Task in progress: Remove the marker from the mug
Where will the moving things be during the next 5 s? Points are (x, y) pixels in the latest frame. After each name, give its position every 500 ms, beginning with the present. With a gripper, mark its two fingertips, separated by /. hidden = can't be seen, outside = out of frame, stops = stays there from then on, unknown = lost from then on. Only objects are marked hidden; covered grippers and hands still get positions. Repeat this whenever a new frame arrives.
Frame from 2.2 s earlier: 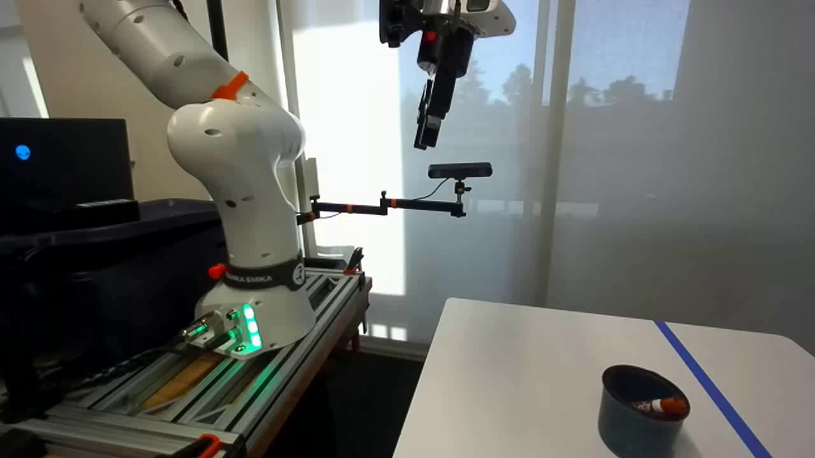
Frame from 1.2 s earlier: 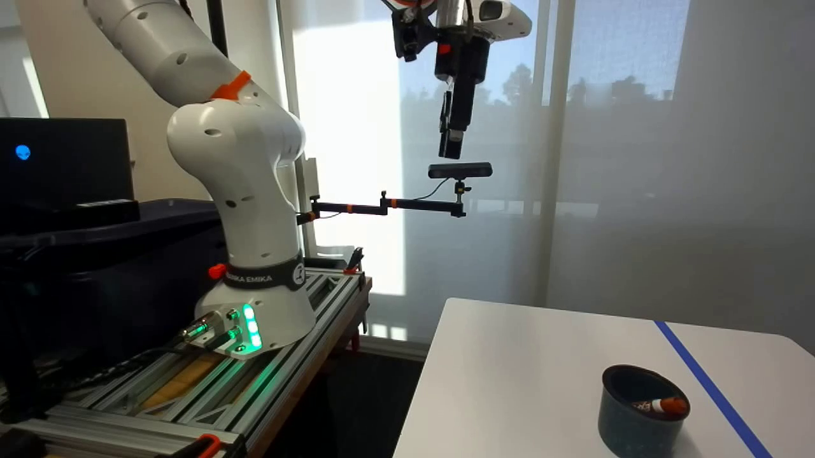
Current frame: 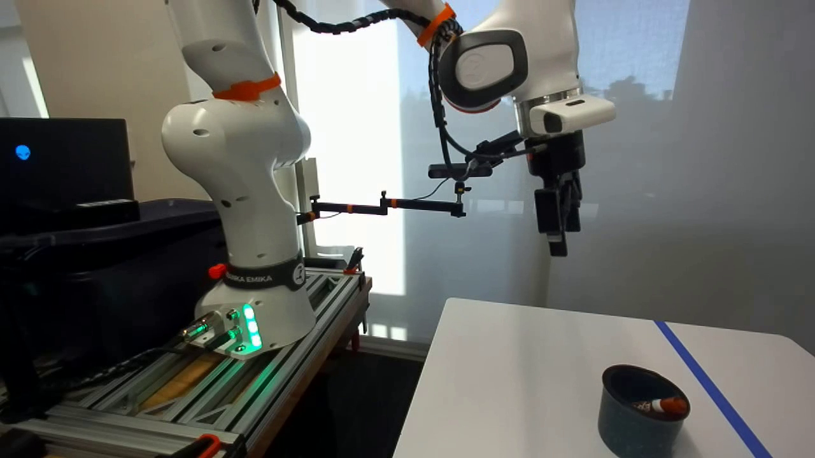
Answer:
marker with orange-red cap: (653, 407) (653, 407) (653, 407) (653, 407) (653, 407) (653, 407) (653, 407) (653, 407) (653, 407) (658, 408) (652, 388)
gripper: (561, 256)/(573, 234) (578, 303)/(605, 278) (616, 328)/(653, 303) (644, 349)/(678, 328) (655, 368)/(685, 352) (651, 385)/(682, 371) (644, 396)/(673, 383) (647, 407)/(669, 396) (653, 406)/(675, 394) (662, 408)/(676, 400) (658, 391)/(666, 386)

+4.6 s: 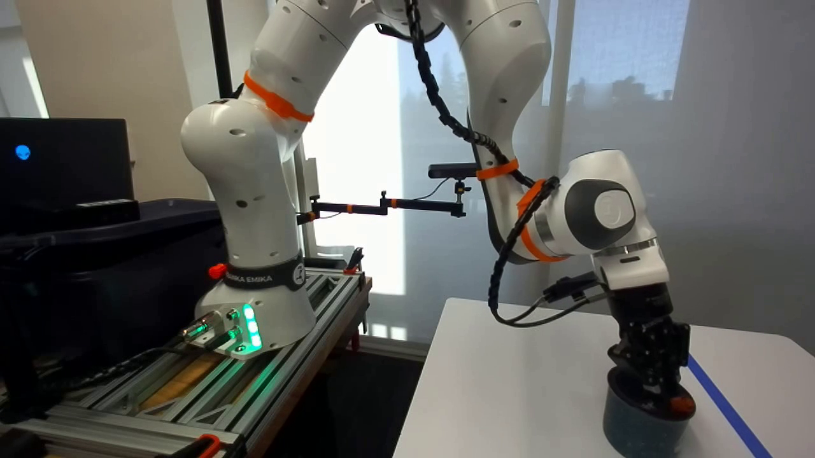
marker with orange-red cap: (660, 408) (650, 383) (639, 359) (610, 351) (568, 355) (567, 395) (568, 432) (575, 446) hidden hidden hidden
gripper: (665, 407)/(674, 402) (654, 381)/(662, 376) (650, 348)/(658, 342) (619, 341)/(625, 335) (574, 355)/(579, 348) (568, 393)/(575, 386) (574, 436)/(581, 428) outside/(598, 450) outside/(614, 433) (595, 407)/(602, 368) (581, 346)/(585, 315)

